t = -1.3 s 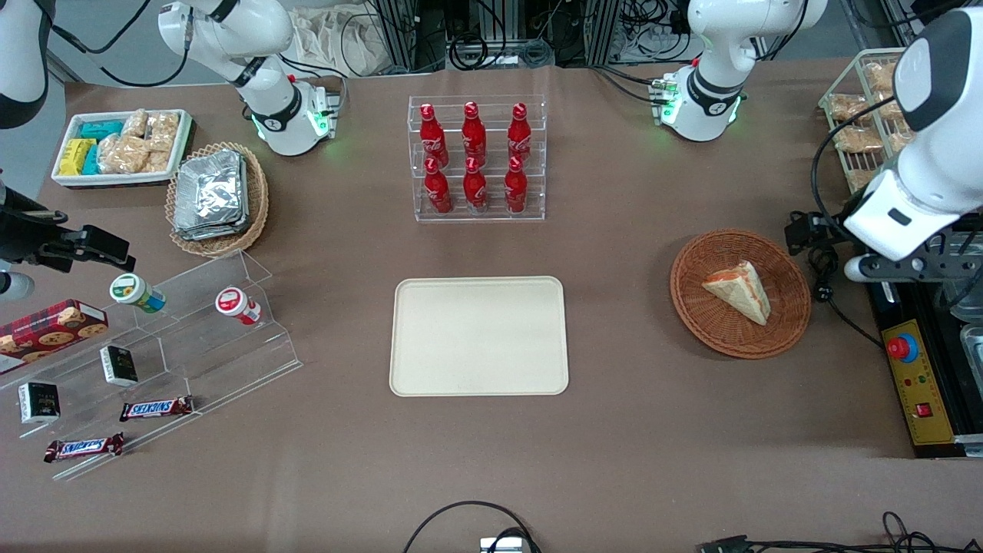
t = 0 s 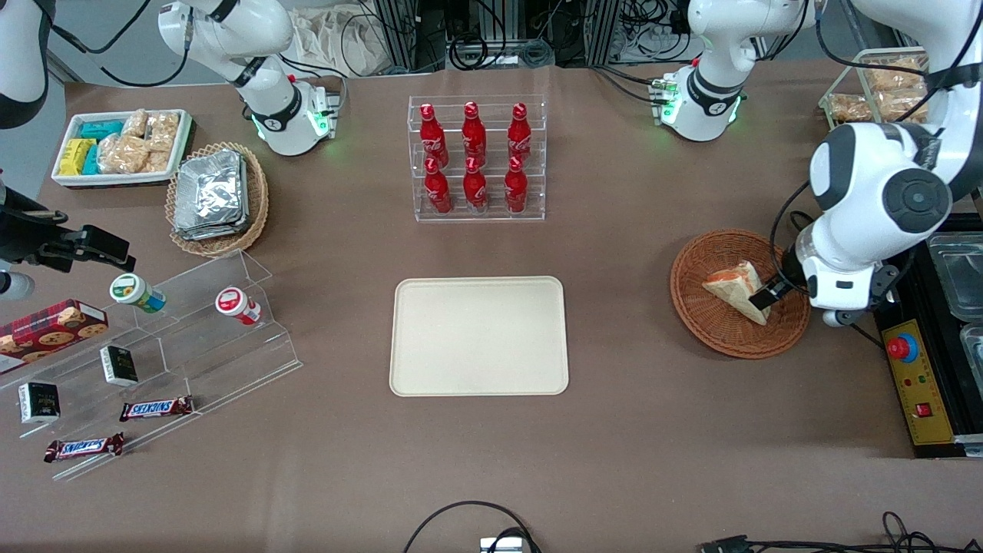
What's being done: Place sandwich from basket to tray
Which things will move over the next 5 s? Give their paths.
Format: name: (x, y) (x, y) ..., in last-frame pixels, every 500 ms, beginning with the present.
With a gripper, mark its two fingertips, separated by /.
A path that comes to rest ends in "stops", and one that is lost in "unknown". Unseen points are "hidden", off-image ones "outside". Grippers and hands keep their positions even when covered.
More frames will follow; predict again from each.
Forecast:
triangular sandwich: (740, 290) (740, 290) (740, 290) (740, 290) (744, 295) (746, 299) (662, 300) hidden hidden hidden hidden
gripper: (755, 299)/(788, 269) (747, 291)/(775, 260) (736, 299)/(761, 268) (727, 300)/(750, 273) (735, 296)/(744, 284) (750, 291)/(757, 284) (658, 282)/(668, 280) (574, 300)/(583, 301) (544, 323)/(553, 324) (532, 326)/(562, 327) (558, 316)/(606, 314)

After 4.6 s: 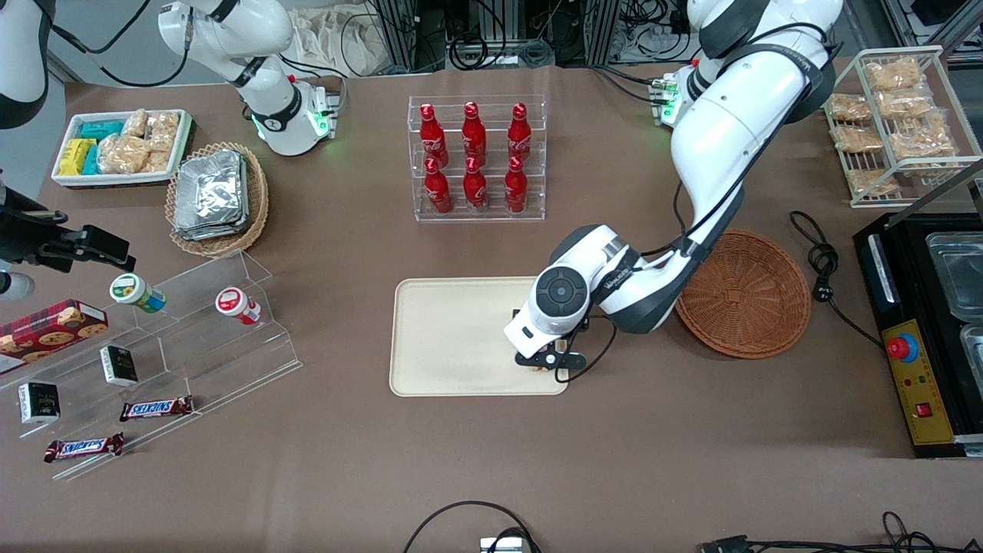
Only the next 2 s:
gripper: (531, 326)/(568, 328) (575, 312)/(625, 308) (640, 276)/(692, 269) (733, 259)/(790, 256) (770, 265)/(829, 262)

